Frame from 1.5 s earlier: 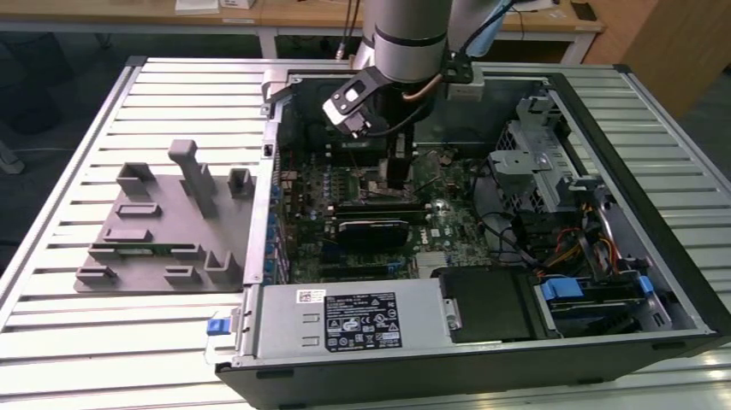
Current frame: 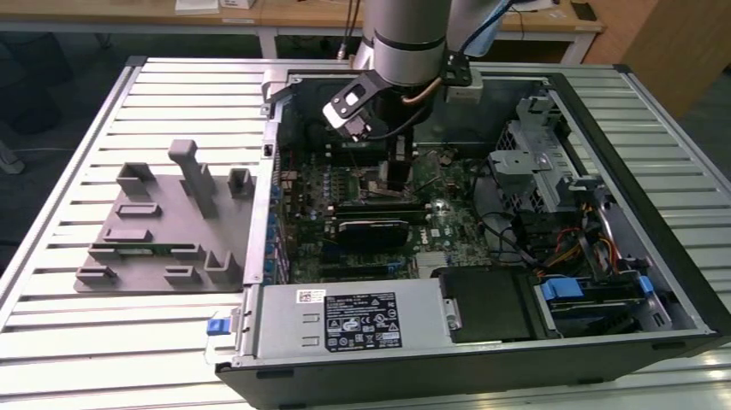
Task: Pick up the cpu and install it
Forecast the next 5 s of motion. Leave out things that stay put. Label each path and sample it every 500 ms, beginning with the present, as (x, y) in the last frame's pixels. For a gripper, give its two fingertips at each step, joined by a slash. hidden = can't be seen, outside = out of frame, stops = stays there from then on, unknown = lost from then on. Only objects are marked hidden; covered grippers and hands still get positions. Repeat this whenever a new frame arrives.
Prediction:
gripper: (392, 194)/(392, 172) (386, 195)/(385, 174) stops

